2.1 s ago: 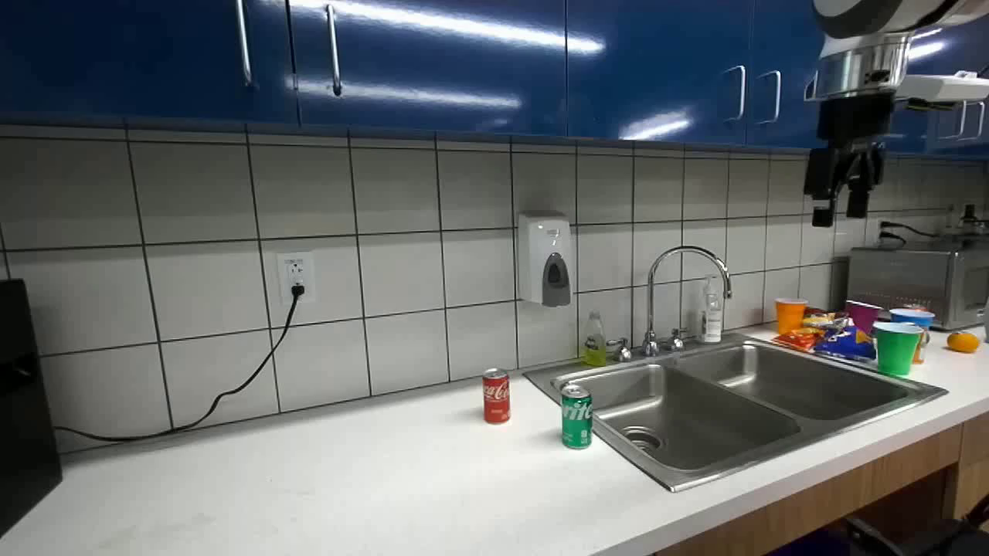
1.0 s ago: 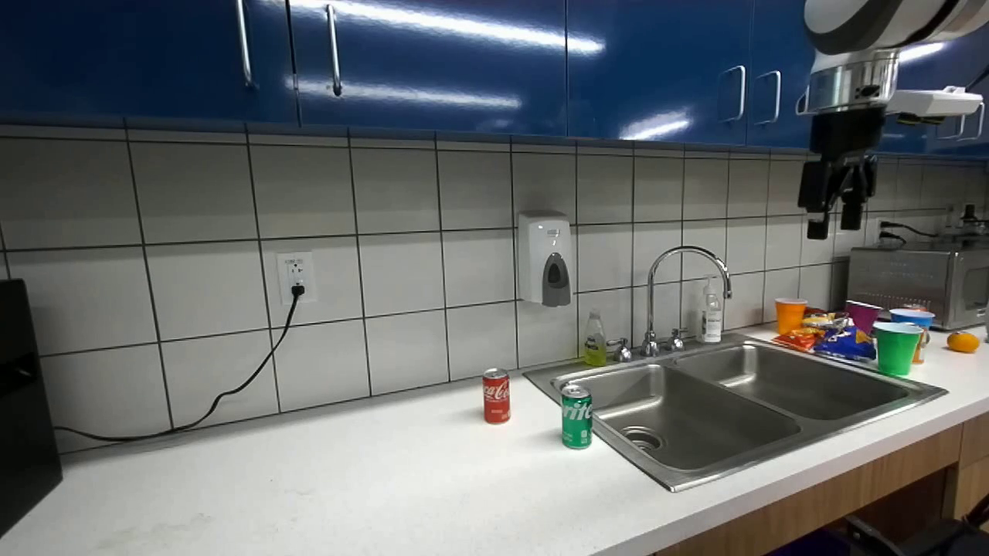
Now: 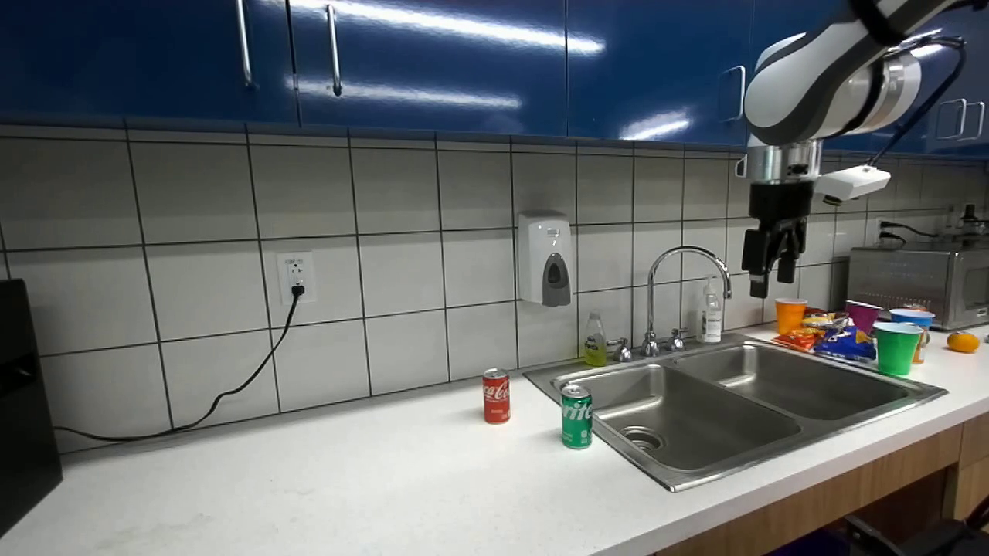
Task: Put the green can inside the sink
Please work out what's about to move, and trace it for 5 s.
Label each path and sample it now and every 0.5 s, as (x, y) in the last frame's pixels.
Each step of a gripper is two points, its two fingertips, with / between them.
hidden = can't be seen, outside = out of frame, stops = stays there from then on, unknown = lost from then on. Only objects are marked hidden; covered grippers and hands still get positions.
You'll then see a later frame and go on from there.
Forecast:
gripper: (782, 281)/(761, 296) (740, 304)/(721, 321) (706, 324)/(686, 340) (692, 338)/(673, 355) (678, 351)/(659, 370) (664, 360)/(645, 380) (656, 365)/(637, 384) (656, 365)/(637, 384) (657, 370)/(639, 389) (654, 379)/(635, 400) (644, 384)/(626, 404)

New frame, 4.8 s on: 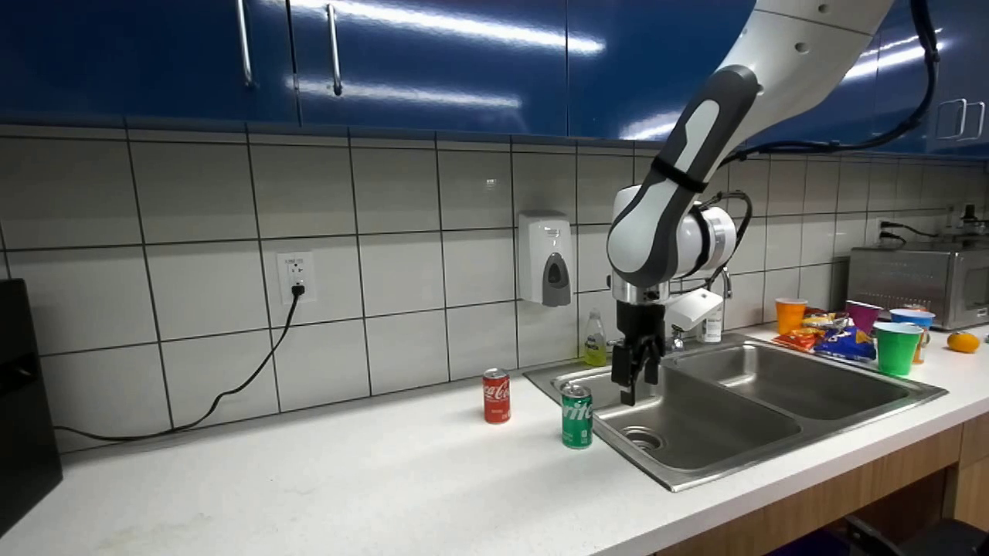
gripper: (648, 382)/(630, 403) (635, 387)/(616, 408) (620, 391)/(602, 412) (612, 395)/(594, 416) (600, 396)/(582, 417) (592, 398)/(574, 418) (589, 399)/(571, 419) (587, 398)/(568, 418) (581, 407)/(568, 421) stops

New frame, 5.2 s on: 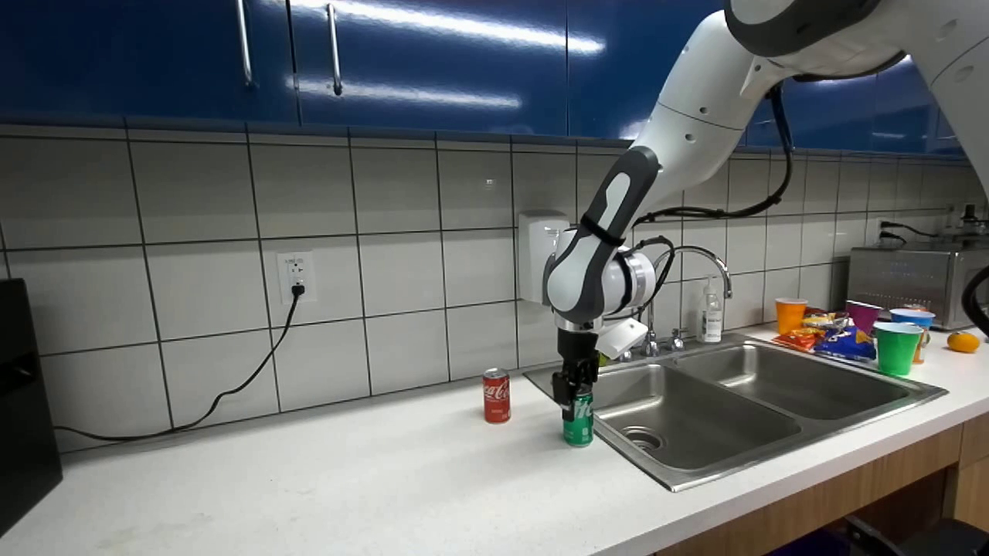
green Sprite can: (578, 415) (574, 406) (571, 396) (569, 389) (566, 383) (566, 375) (569, 371) (576, 373) (587, 374) (599, 376) (616, 379)
gripper: (582, 405)/(569, 419) (578, 396)/(565, 409) (576, 388)/(564, 401) (574, 382)/(561, 395) (571, 376)/(558, 388) (570, 369)/(557, 381) (573, 364)/(560, 376) (579, 365)/(566, 377) (591, 364)/(578, 377) (602, 365)/(589, 377) (618, 367)/(605, 380)

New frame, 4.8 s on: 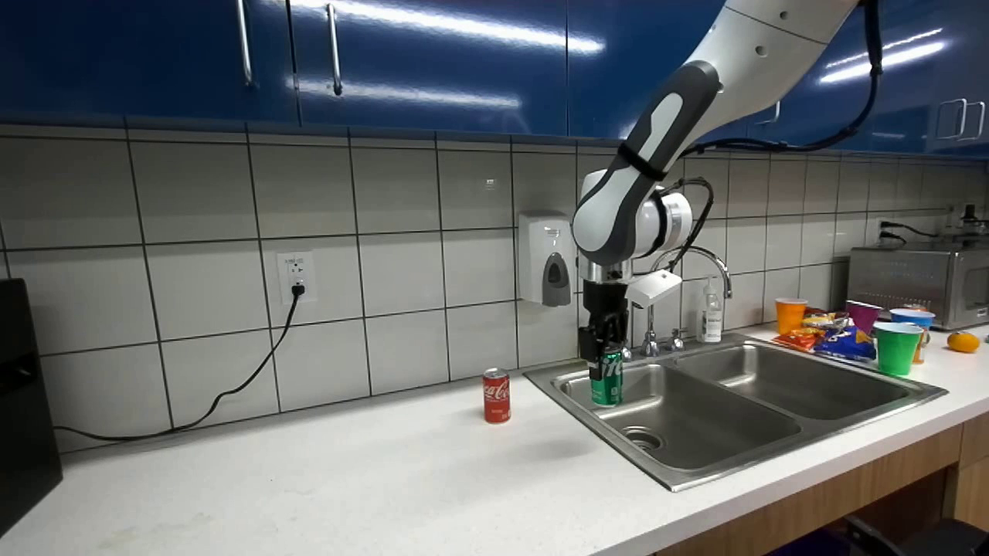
green Sprite can: (606, 377) (631, 382) (656, 387) (675, 393) (684, 401) (690, 410) (686, 420) (682, 430) (680, 439) (681, 444) (682, 448)
gripper: (610, 366)/(597, 378) (633, 372)/(619, 384) (660, 377)/(644, 389) (685, 383)/(669, 395) (698, 392)/(682, 403) (696, 400)/(678, 412) (692, 409)/(674, 420) (687, 419)/(669, 430) (687, 430)/(669, 442) (687, 439)/(669, 451) (688, 444)/(670, 456)

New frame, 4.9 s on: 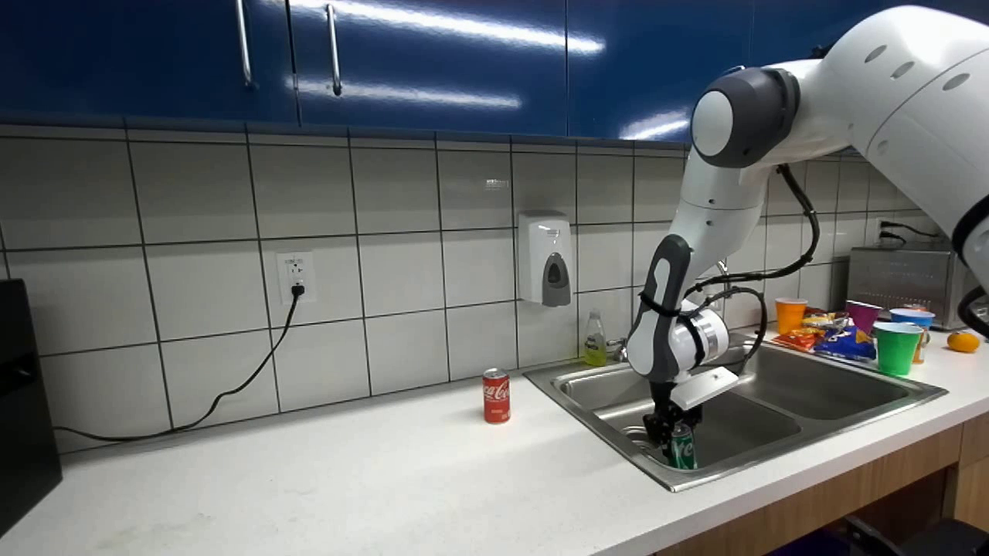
gripper: (688, 443)/(670, 455) (688, 445)/(670, 457) (692, 440)/(665, 458) (693, 440)/(666, 458) (695, 435)/(667, 452) (706, 428)/(678, 445) (710, 411)/(680, 428) (705, 397)/(676, 413) (706, 389)/(675, 405) (709, 379)/(677, 395) (708, 371)/(675, 387)

